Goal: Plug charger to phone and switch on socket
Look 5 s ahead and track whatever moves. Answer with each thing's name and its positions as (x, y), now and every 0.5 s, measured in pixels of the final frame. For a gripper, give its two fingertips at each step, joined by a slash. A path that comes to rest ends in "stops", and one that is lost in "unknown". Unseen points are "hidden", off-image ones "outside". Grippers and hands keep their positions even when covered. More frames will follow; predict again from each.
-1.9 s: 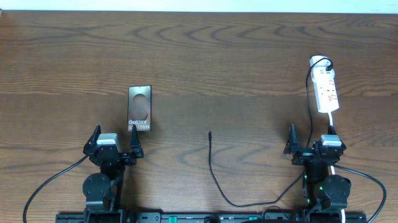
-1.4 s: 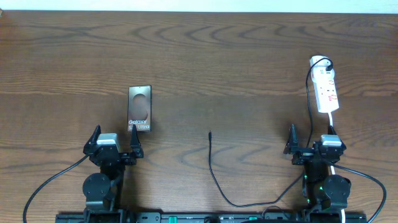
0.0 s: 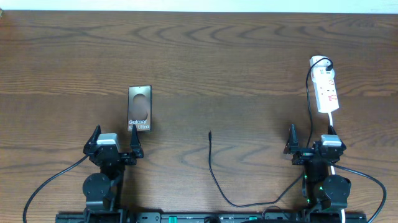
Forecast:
robot's left gripper: (101, 128)/(134, 127) (101, 128)/(134, 127) (101, 128)/(134, 127) (101, 128)/(134, 127) (100, 127)/(134, 126) (99, 124)/(133, 123) (94, 88)/(129, 87) (99, 68)/(132, 68) (113, 89)/(142, 88) (125, 100)/(153, 98) (121, 102)/(149, 100)

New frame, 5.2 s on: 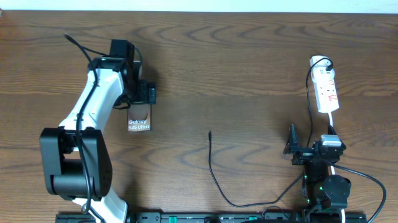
robot's left gripper: (123, 101)/(152, 99) (123, 100)/(152, 99) (125, 108)/(153, 107) (127, 112)/(154, 110) (128, 109)/(155, 108) (128, 109)/(155, 107) (128, 110)/(155, 111) (128, 110)/(155, 111) (129, 110)/(154, 111) stops

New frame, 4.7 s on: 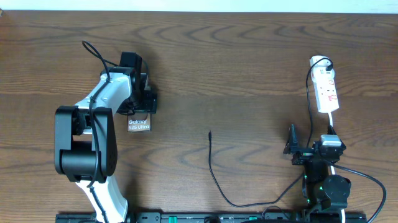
Galaxy S25 Ultra phone: (139, 108) (139, 108) (139, 108) (139, 108) (139, 108) (140, 108) (140, 105) (146, 97) (161, 99) (172, 99) (183, 100)
robot's left gripper: (130, 111)/(152, 111) (131, 111)/(151, 111) (131, 111)/(151, 111) (131, 111)/(151, 111) (131, 111)/(151, 111) (131, 110)/(151, 111) (130, 103)/(151, 103) (132, 99)/(153, 95) (159, 104)/(174, 91) (176, 107)/(185, 86) (184, 107)/(189, 84)

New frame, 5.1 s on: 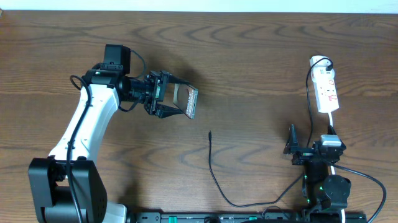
Galaxy S25 Ultra phone: (185, 100) (186, 99) (187, 99) (187, 99) (187, 99) (186, 99) (186, 99) (185, 99) (185, 99) (184, 99) (175, 100)
robot's left gripper: (185, 107)/(189, 84) (186, 107)/(191, 83) (186, 107)/(191, 83) (186, 107)/(191, 83) (186, 107)/(190, 83) (185, 107)/(189, 84) (184, 107)/(189, 84) (184, 107)/(189, 84) (184, 107)/(189, 84) (184, 107)/(188, 84) (175, 108)/(181, 85)
robot's right gripper: (293, 126)/(327, 127) (293, 126)/(327, 127) (293, 126)/(327, 127) (293, 126)/(327, 127) (293, 126)/(327, 127) (293, 126)/(327, 127) (290, 123)/(325, 123) (294, 125)/(331, 120) (287, 101)/(321, 99) (257, 84)/(279, 84) (240, 93)/(249, 93)

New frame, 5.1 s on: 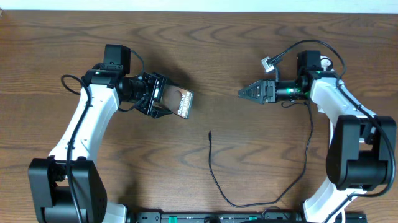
Galaxy S25 Ultra phone: (173, 100) (161, 101) (159, 102) (159, 102) (164, 102) (167, 103) (171, 104) (177, 108) stops
robot's left gripper: (172, 108)/(178, 86) (155, 108)/(160, 87) (156, 111)/(159, 89) (157, 112)/(157, 90) (163, 113)/(161, 91) (168, 115)/(166, 93) (170, 116)/(169, 94) (177, 119)/(176, 97) stops
robot's right gripper: (238, 93)/(245, 93) (220, 98)/(221, 90) (195, 103)/(199, 94) (184, 99)/(193, 96) (176, 100)/(189, 100) (169, 104)/(184, 104) (170, 102)/(184, 104) (170, 104)/(182, 106) (172, 105)/(178, 106) stops

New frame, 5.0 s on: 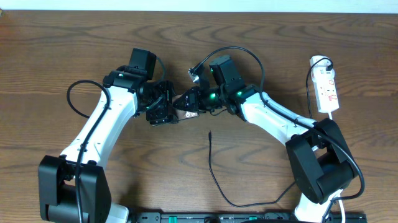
Galaxy S25 Ultra phone: (177, 108) (177, 108) (177, 108) (177, 108) (182, 105) (194, 97) (202, 87) (207, 76) (210, 65) (200, 56) (193, 50)
robot's left gripper: (177, 119)/(176, 97) (177, 119)/(176, 97) (177, 119)/(176, 97) (176, 119)/(176, 97) (177, 124)/(177, 95) (169, 116)/(176, 85) (164, 90)/(181, 68) (173, 69)/(189, 54) (180, 69)/(188, 54) (180, 62)/(181, 42) (177, 61)/(177, 40)
robot's right gripper: (174, 106)/(177, 106) (174, 106)/(176, 106) (175, 106)/(176, 106) (175, 106)/(176, 106) (181, 105)/(182, 105) (192, 97)/(193, 97) (213, 83)/(213, 83) (218, 74)/(218, 74) (216, 59)/(216, 60) (215, 50)/(215, 50) (194, 48)/(194, 49)

